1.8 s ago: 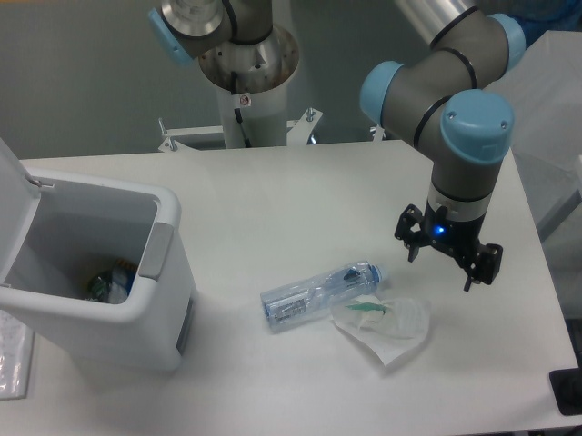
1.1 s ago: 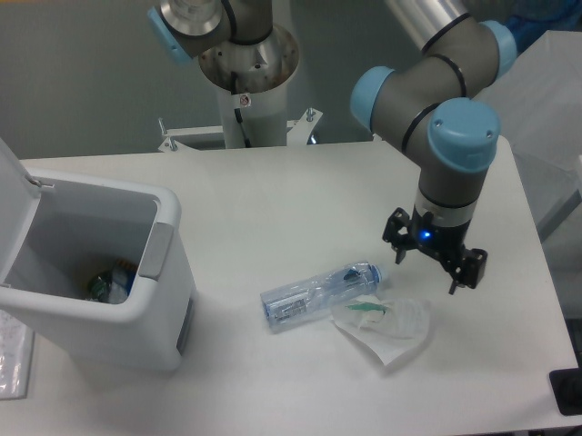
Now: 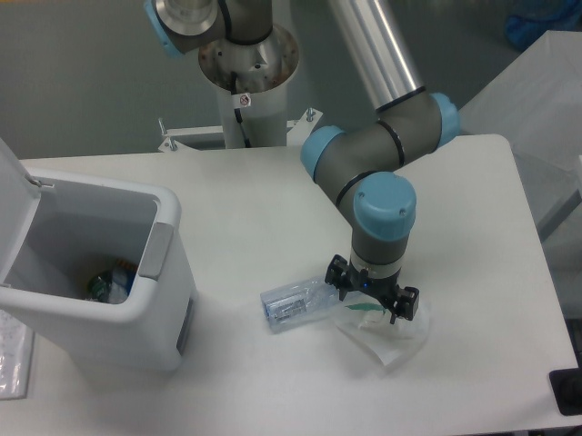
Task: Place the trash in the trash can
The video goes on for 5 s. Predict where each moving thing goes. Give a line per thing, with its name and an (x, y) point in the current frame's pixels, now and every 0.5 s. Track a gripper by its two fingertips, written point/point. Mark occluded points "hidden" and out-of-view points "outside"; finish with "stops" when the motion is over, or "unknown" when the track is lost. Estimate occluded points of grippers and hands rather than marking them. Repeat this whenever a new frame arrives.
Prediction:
white plastic wrapper: (385, 328) (385, 330) (386, 331) (389, 332) (378, 345) (362, 362) (346, 378) (285, 350) (171, 300) (84, 260) (96, 265)
gripper: (396, 320)/(349, 299) (392, 321)/(345, 300) (395, 319)/(348, 300) (390, 320)/(354, 306) (381, 321)/(367, 316) (375, 331)/(375, 331) (351, 362)/(351, 362) (278, 323)/(278, 323) (177, 265)/(177, 265) (90, 228)/(90, 228) (40, 185)/(40, 185)

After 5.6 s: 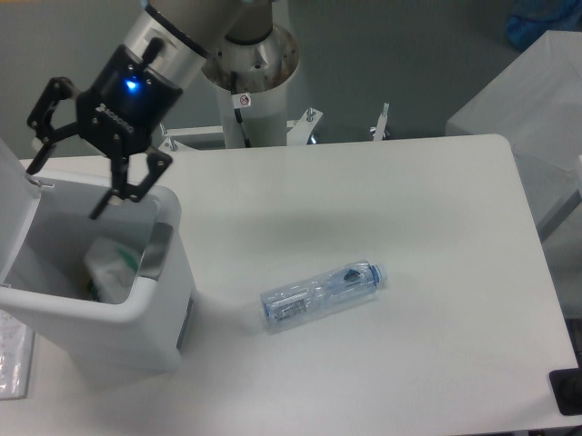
clear plastic bottle: (322, 295) (322, 295) (322, 295) (322, 295) (322, 295) (322, 295) (322, 295) (322, 295) (321, 296) (307, 312) (293, 329)
gripper: (95, 212)/(27, 163) (220, 228)/(149, 192) (337, 280)/(272, 261) (351, 293)/(292, 273) (330, 322)/(286, 298) (316, 324)/(285, 287) (307, 320)/(280, 283) (300, 331)/(277, 302) (298, 332)/(280, 309) (299, 340)/(276, 317) (297, 349)/(260, 325)

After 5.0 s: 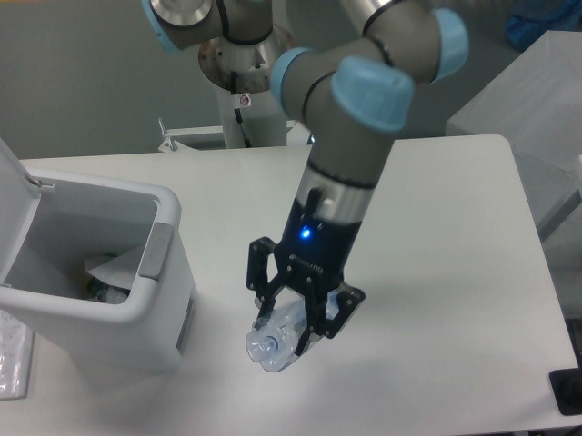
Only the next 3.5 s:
clear plastic bottle: (293, 329) (234, 294) (175, 258) (105, 235) (79, 265) (97, 265) (92, 269) (84, 274)
gripper: (297, 349)/(260, 325) (287, 319)/(240, 286) (227, 262)/(181, 217) (116, 260)/(74, 208) (55, 275)/(19, 218) (62, 259)/(22, 187) (219, 273)/(152, 216) (394, 323)/(320, 299)

